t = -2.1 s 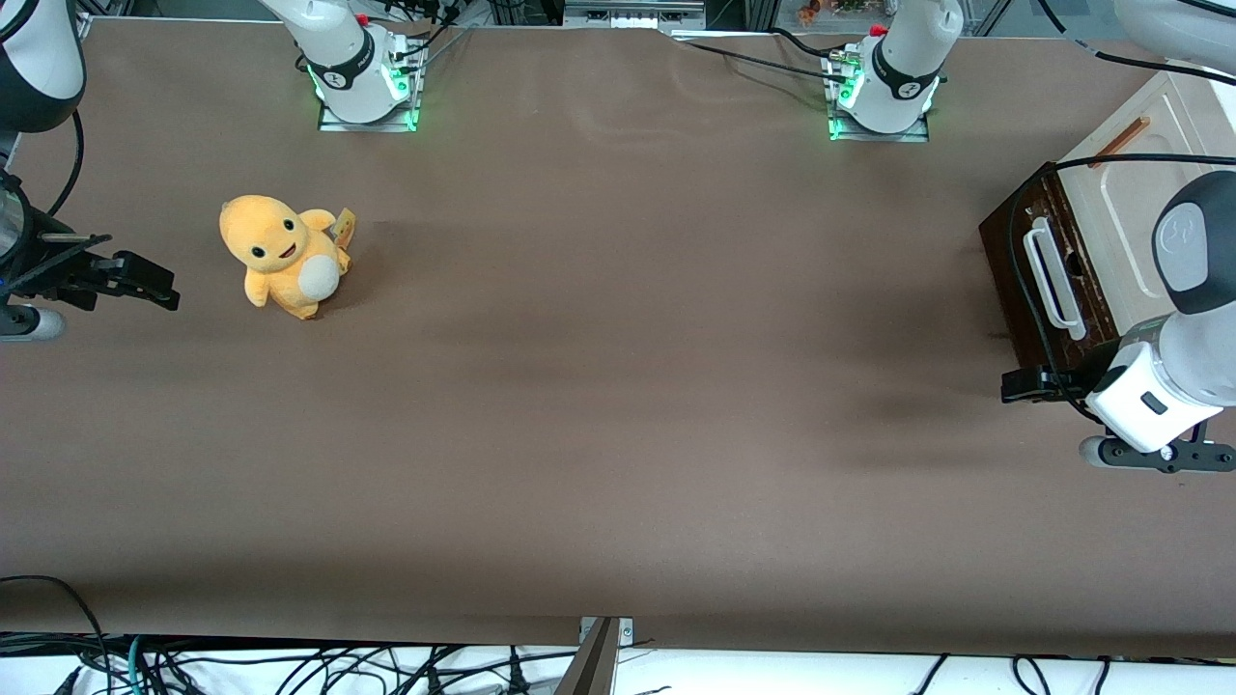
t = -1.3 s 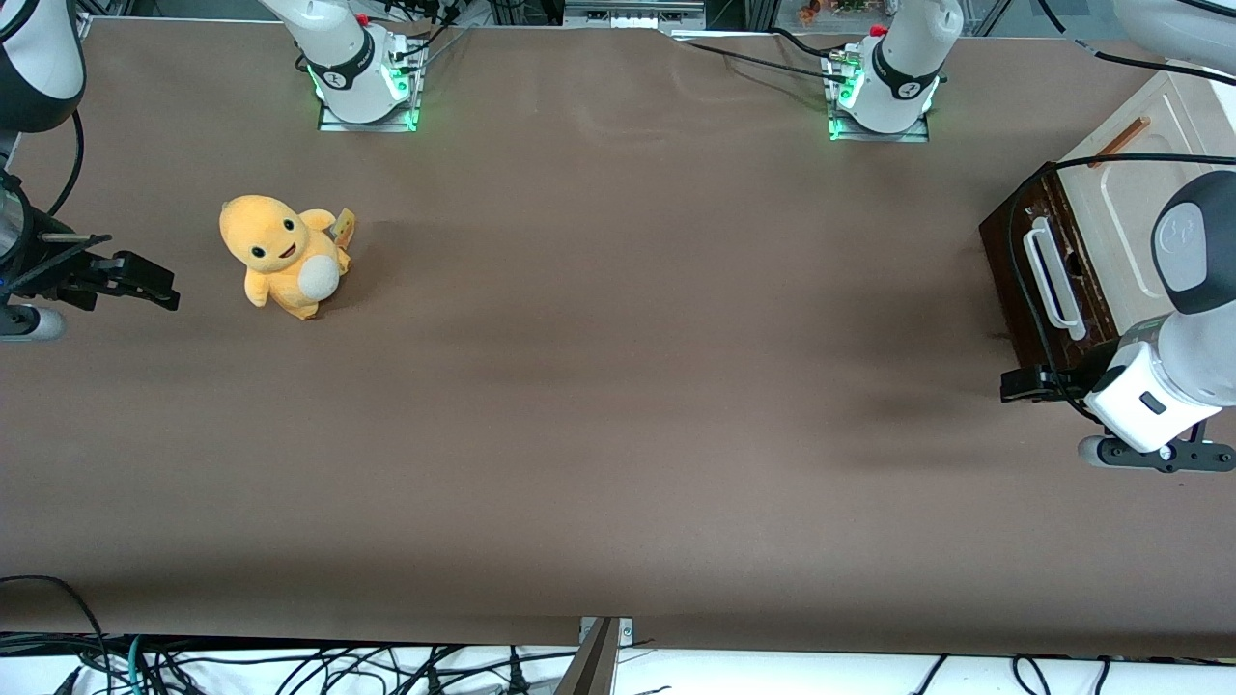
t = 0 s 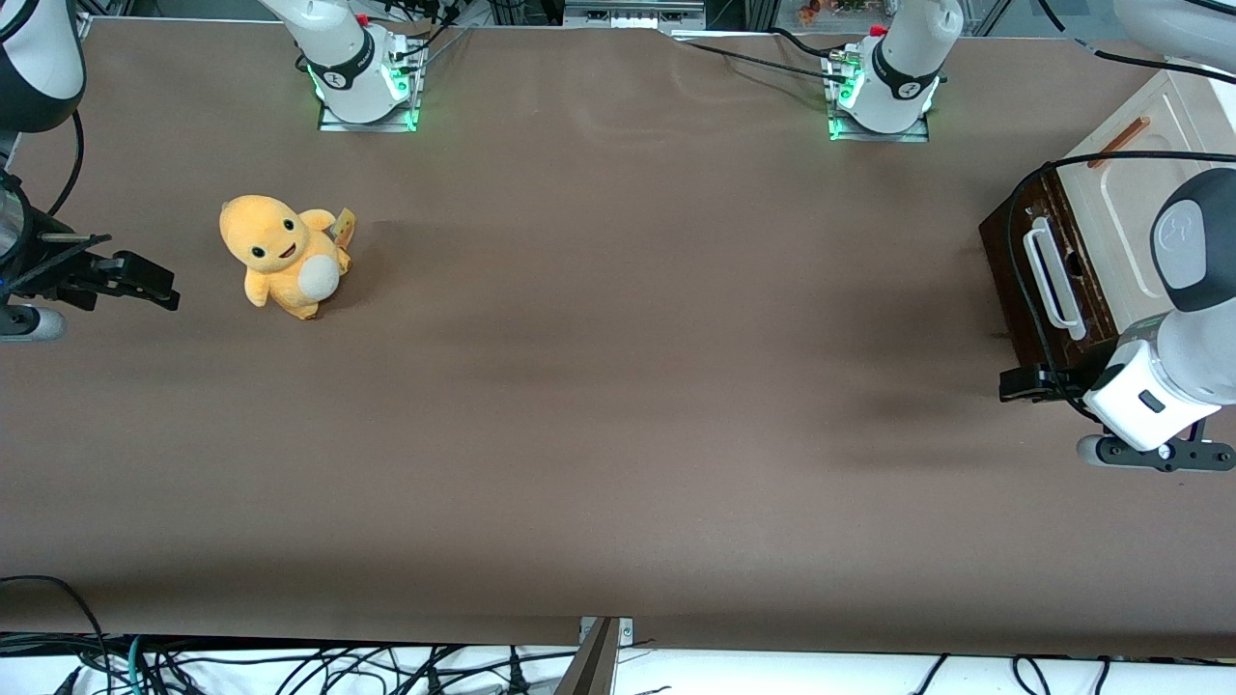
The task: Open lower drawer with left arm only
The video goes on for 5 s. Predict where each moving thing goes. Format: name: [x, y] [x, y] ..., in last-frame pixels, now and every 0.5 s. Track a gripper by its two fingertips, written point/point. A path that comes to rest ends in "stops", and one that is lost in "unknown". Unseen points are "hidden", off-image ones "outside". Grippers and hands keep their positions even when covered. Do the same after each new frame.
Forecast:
gripper: [1004, 394]/[1076, 398] [1004, 381]/[1075, 385] [1006, 372]/[1081, 376] [1002, 361]/[1080, 356] [974, 355]/[1049, 343] [987, 343]/[1058, 334] [983, 330]/[1046, 313] [985, 317]/[1041, 297] [993, 310]/[1042, 288] [994, 305]/[1038, 283] [1001, 301]/[1044, 278]

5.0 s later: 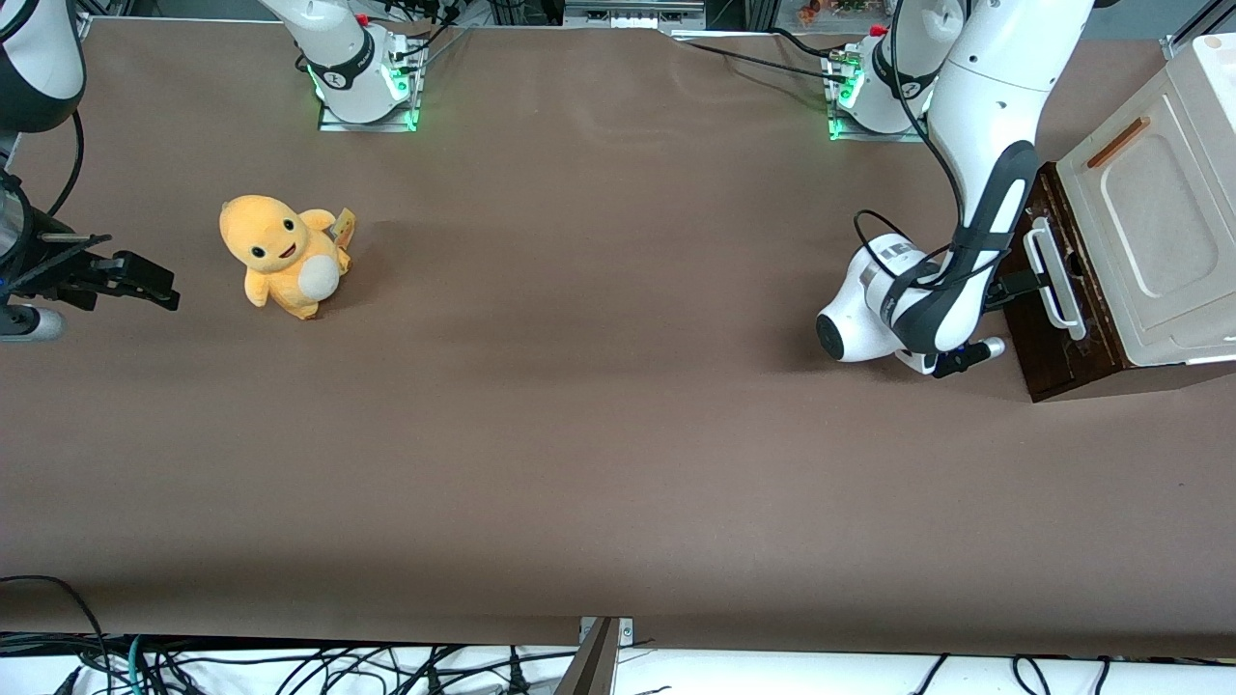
gripper: [1002, 301]/[1044, 278] [1014, 300]/[1055, 278] [1021, 298]/[1062, 277] [1025, 295]/[1064, 276] [1034, 292]/[1063, 277] [1042, 290]/[1065, 278] [1045, 290]/[1063, 281] [1048, 289]/[1060, 283] [1051, 287]/[1059, 283] [1047, 288]/[1056, 284] [1040, 289]/[1048, 285]

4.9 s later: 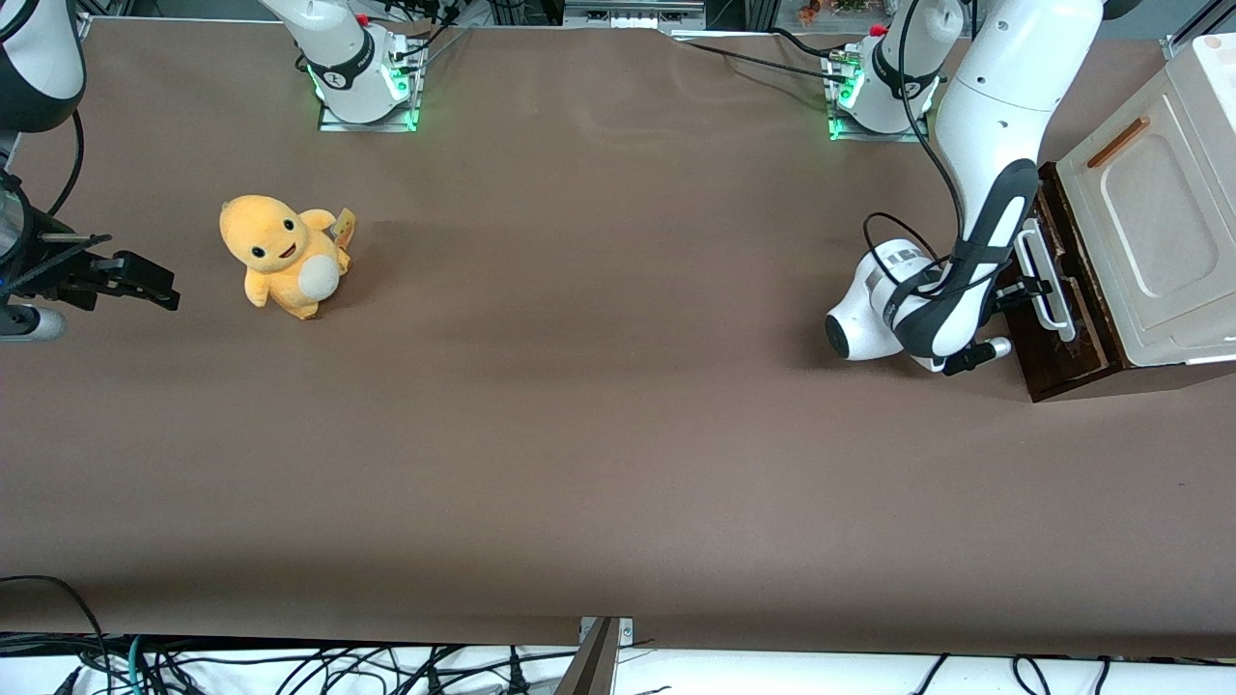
gripper: [1041, 289]/[1049, 285] [1033, 290]/[1041, 286] [1022, 292]/[1030, 287] [1016, 291]/[1024, 287] [1011, 291]/[1019, 287] stops

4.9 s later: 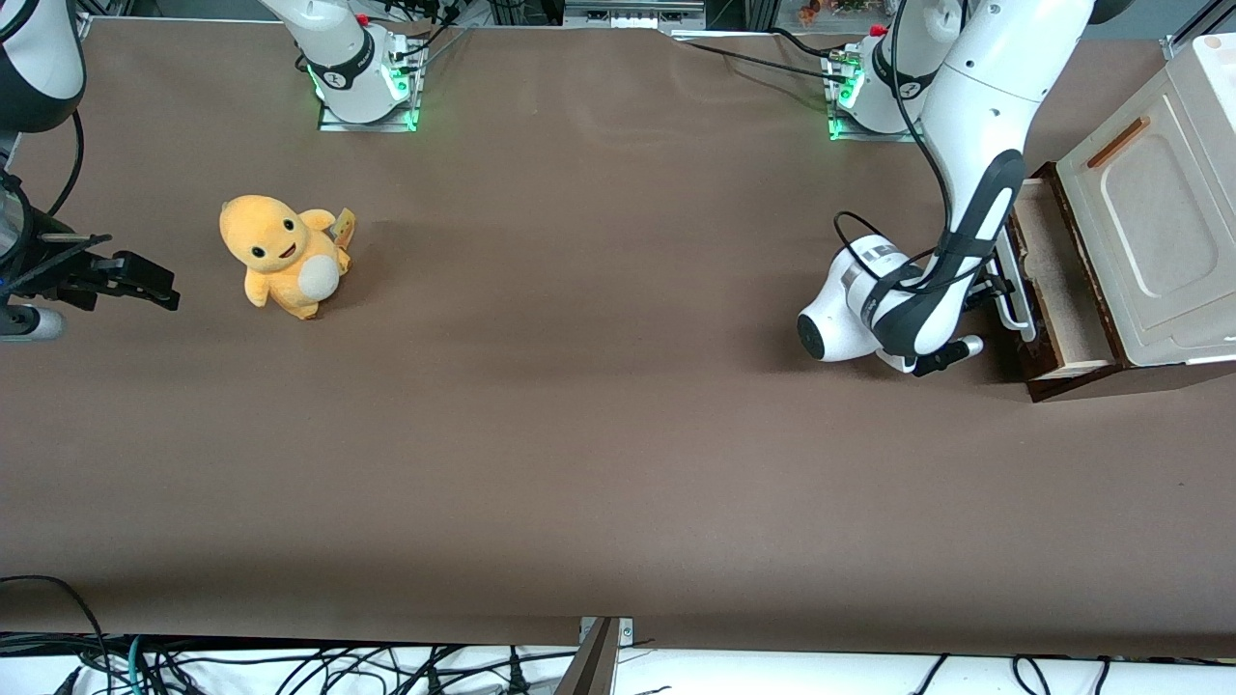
gripper: [1003, 289]/[1011, 284] [1002, 289]/[1010, 285] [1000, 289]/[1008, 285] [994, 291]/[1012, 281] [988, 294]/[1015, 280] [956, 304]/[999, 280] [946, 312]/[999, 290] [927, 317]/[993, 299] [939, 328]/[1011, 311] [978, 341]/[1053, 328] [997, 367]/[1068, 354]

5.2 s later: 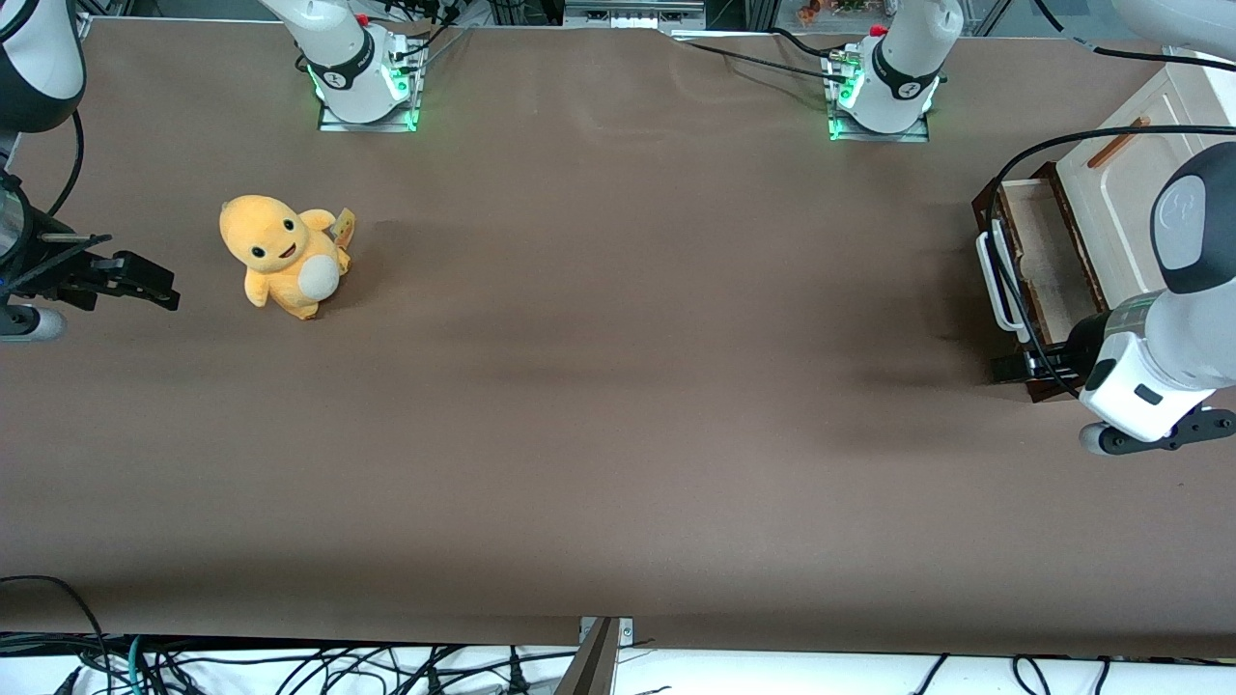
gripper: [996, 370]/[1067, 357] [1003, 381]/[1077, 381] [1020, 380]/[1097, 381] [1008, 382]/[1084, 383] [1000, 385]/[1074, 386] [992, 394]/[1064, 394] [996, 390]/[1067, 392] [998, 370]/[1069, 378] [1004, 368]/[1075, 377] stops

